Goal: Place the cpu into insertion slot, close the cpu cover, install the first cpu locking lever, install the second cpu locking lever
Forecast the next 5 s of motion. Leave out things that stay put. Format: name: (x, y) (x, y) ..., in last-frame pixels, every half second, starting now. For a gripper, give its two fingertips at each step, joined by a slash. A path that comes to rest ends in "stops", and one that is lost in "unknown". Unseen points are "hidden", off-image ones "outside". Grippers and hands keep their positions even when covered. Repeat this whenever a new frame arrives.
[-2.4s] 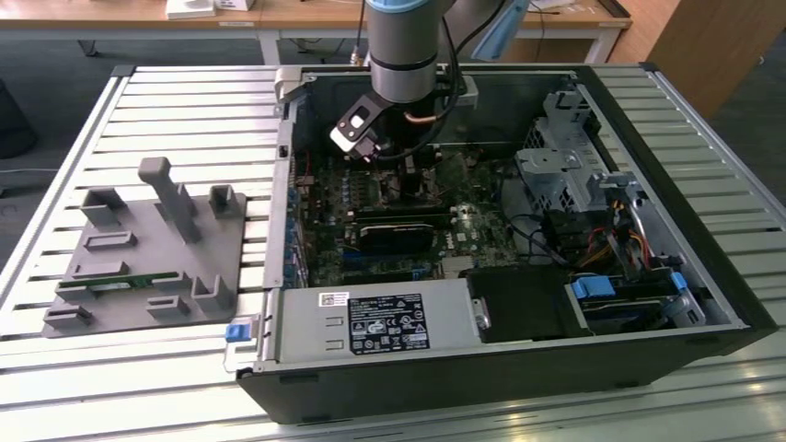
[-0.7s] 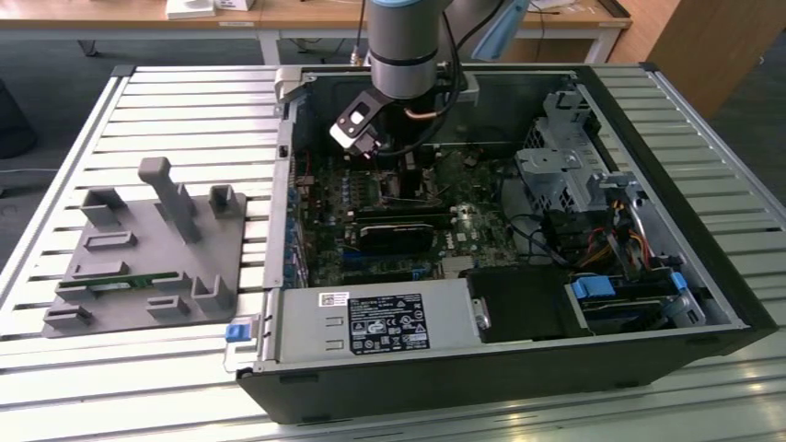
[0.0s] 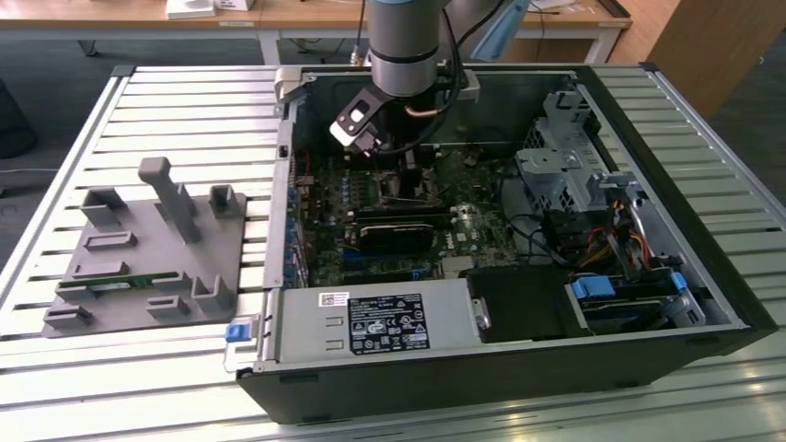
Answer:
gripper: (407, 203)/(403, 180) (406, 198)/(404, 184) (405, 192)/(404, 188) (404, 189)/(404, 188) (405, 188)/(405, 188) (405, 187)/(405, 187) (405, 186)/(405, 185) stops

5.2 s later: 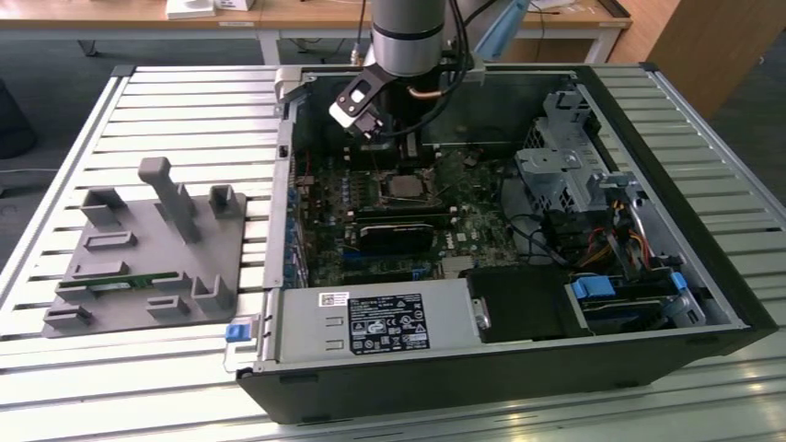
gripper: (405, 180)/(405, 180) (406, 175)/(406, 175) (407, 167)/(407, 167) (407, 163)/(407, 163) (408, 166)/(408, 165) (408, 168)/(408, 168) (414, 168)/(414, 167) (428, 167)/(428, 167) (435, 167)/(435, 166) (440, 166)/(440, 166) (445, 167)/(445, 166)

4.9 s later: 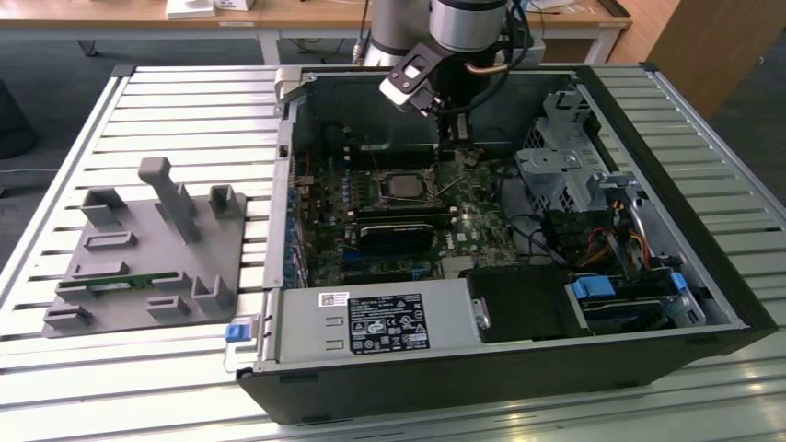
gripper: (444, 167)/(444, 166) (450, 167)/(449, 167) (454, 167)/(454, 166) (458, 166)/(458, 166) (461, 166)/(461, 166) (465, 166)/(465, 165) (468, 165)/(468, 165) stops

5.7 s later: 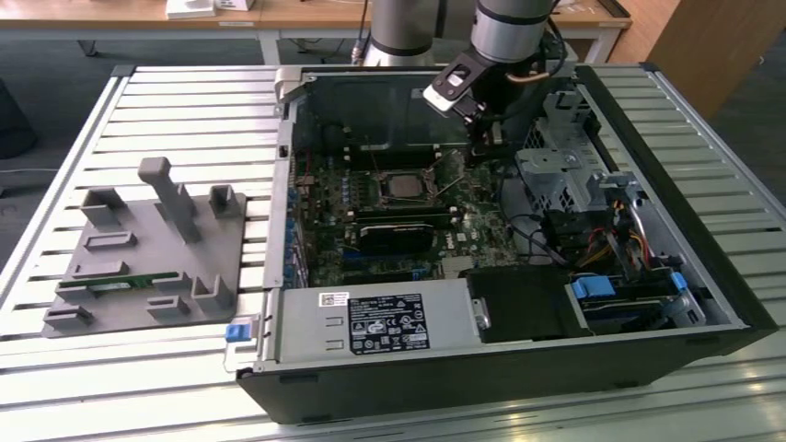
metal CPU socket cover: (450, 172) (447, 170) (442, 169) (436, 167) (424, 174) (411, 180) stops
gripper: (472, 170)/(472, 169) (469, 170)/(468, 170) (460, 171)/(459, 170) (450, 171)/(450, 171) (442, 172)/(442, 172) (437, 173)/(436, 172) (434, 173)/(434, 173) (429, 175)/(429, 175) (418, 177)/(418, 177) (412, 181)/(412, 180) (408, 185)/(408, 185)

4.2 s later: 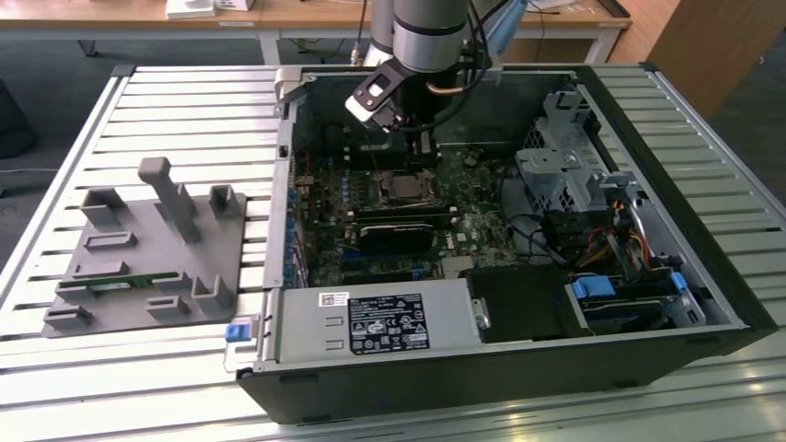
gripper: (414, 178)/(414, 178) (411, 183)/(411, 182) (403, 186)/(403, 185) (397, 188)/(397, 188) (394, 192)/(394, 191) (393, 195)/(393, 195) (392, 196)/(392, 195) (391, 194)/(391, 194) (391, 193)/(391, 192) (394, 192)/(394, 192) (400, 192)/(400, 192)

